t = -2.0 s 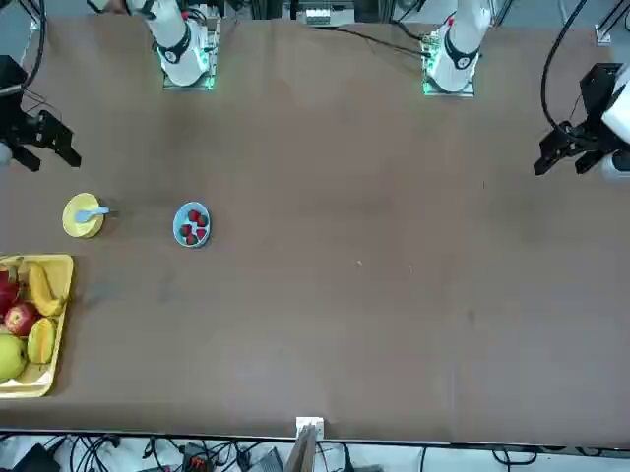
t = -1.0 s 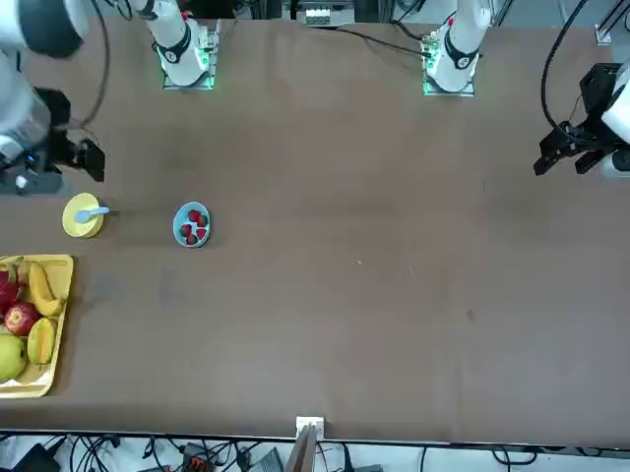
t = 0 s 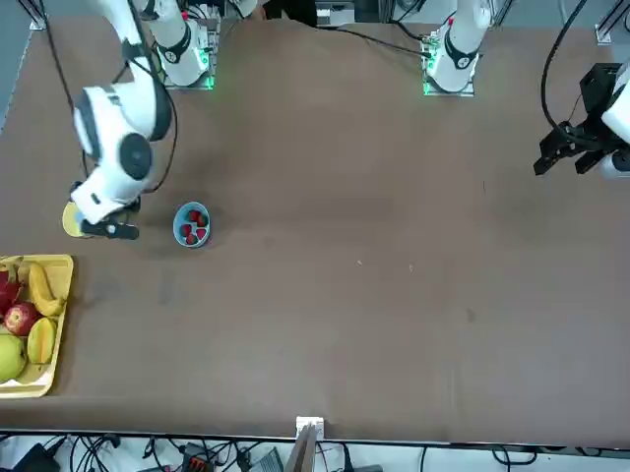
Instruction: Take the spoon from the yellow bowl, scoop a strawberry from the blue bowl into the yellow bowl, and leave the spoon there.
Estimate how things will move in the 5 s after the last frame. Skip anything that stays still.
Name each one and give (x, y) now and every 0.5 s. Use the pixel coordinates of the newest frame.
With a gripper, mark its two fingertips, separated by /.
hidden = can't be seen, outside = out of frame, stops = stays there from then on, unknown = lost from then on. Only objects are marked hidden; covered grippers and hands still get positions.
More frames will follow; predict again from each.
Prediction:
light blue spoon: (91, 213) (91, 213) (91, 213) (91, 213) (91, 213) (91, 213) (91, 213) (90, 213) (90, 213) (87, 217) (71, 226)
left gripper: (91, 195)/(91, 213) (90, 200)/(101, 217) (97, 207)/(107, 215) (98, 207)/(106, 215) (94, 206)/(103, 215) (92, 206)/(101, 215) (91, 206)/(100, 215) (90, 206)/(98, 214) (89, 207)/(94, 214) (86, 210)/(91, 216) (70, 218)/(76, 224)

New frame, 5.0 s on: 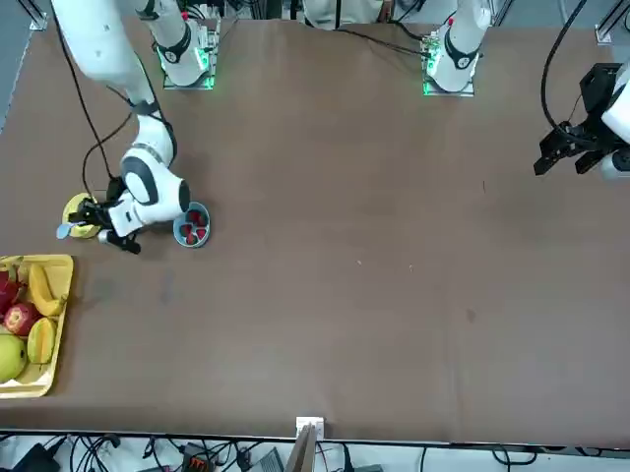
light blue spoon: (71, 226) (75, 224) hidden hidden hidden hidden (198, 219) stops
left gripper: (70, 218)/(76, 224) (71, 216)/(78, 221) (103, 214)/(109, 219) (144, 210)/(150, 214) (169, 208)/(174, 212) (187, 208)/(192, 212) (197, 210)/(194, 214) (196, 213)/(191, 218) stops

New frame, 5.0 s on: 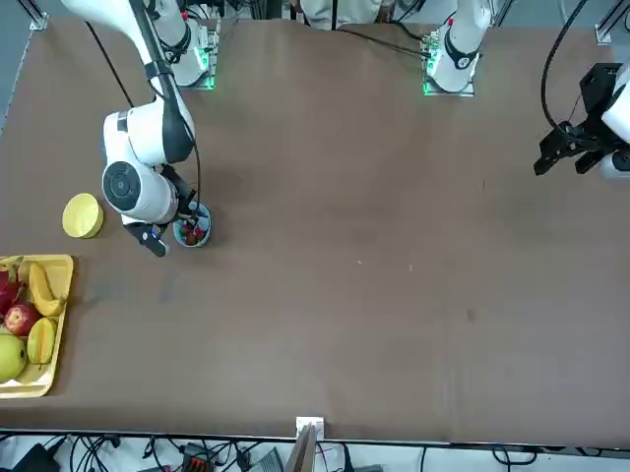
left gripper: (197, 216)/(192, 221) (199, 214)/(194, 219) (200, 212)/(195, 217) (198, 207)/(195, 212) (195, 205)/(197, 211) (192, 204)/(198, 209) (197, 206)/(203, 212) (200, 208)/(206, 214) (203, 209)/(208, 215) stops

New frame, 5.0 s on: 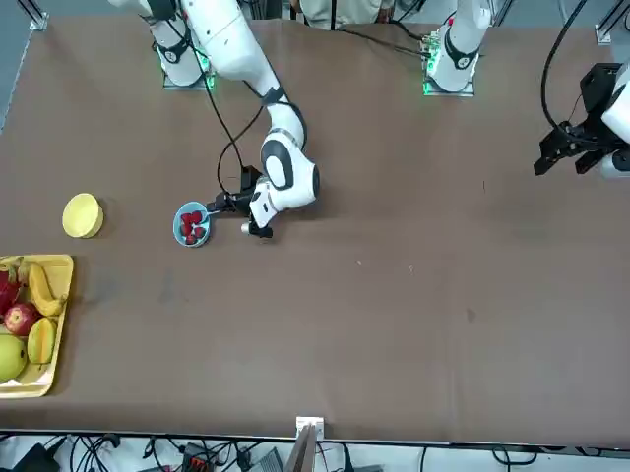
light blue spoon: (208, 215) (207, 215) (207, 214) (206, 213) (204, 212) (194, 212) (180, 211) (153, 214) (118, 213) (87, 213) (82, 214)
red strawberry: (197, 217) (195, 217) (194, 217) (193, 216) (191, 214) (182, 214) (168, 214) (140, 215) (105, 214) (75, 213) (72, 212)
left gripper: (207, 207)/(212, 213) (206, 208)/(211, 214) (208, 206)/(213, 212) (209, 206)/(212, 212) (209, 205)/(212, 209) (202, 205)/(205, 210) (189, 206)/(192, 210) (156, 210)/(159, 216) (118, 210)/(120, 216) (86, 210)/(88, 216) (82, 212)/(82, 218)

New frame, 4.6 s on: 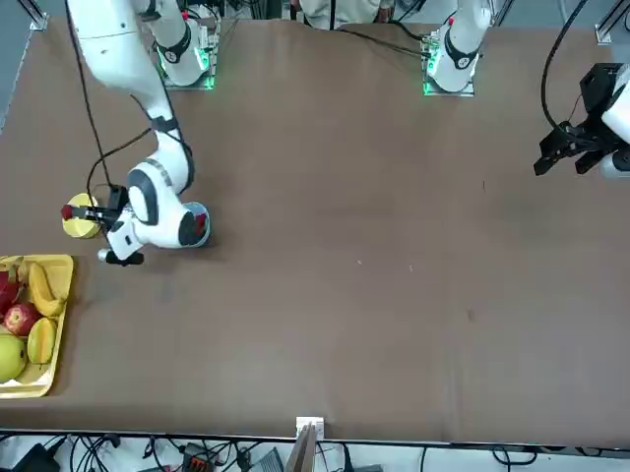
light blue spoon: (79, 212) (83, 214) (87, 216) (88, 216) (85, 216) (83, 215) (84, 215) (88, 217) stops
red strawberry: (67, 212) (73, 212) (80, 212) (83, 212) hidden hidden (83, 225) stops
left gripper: (78, 210)/(80, 216) (83, 213)/(83, 219) (88, 216)/(86, 221) (89, 218)/(86, 223) (86, 218)/(83, 224) (84, 219)/(80, 225) (85, 218)/(83, 224) (87, 218)/(88, 226) (87, 221)/(91, 231) (88, 226)/(94, 236) (92, 216)/(84, 224)

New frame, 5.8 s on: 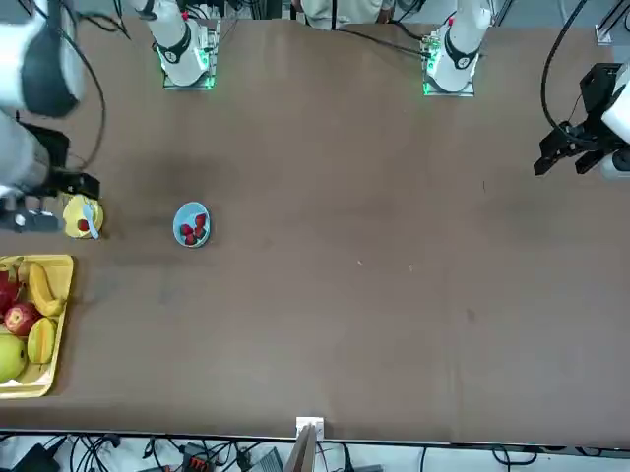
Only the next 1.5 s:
left gripper: (97, 193)/(64, 197) (80, 167)/(39, 170) (75, 144)/(33, 147) (74, 143)/(33, 146)

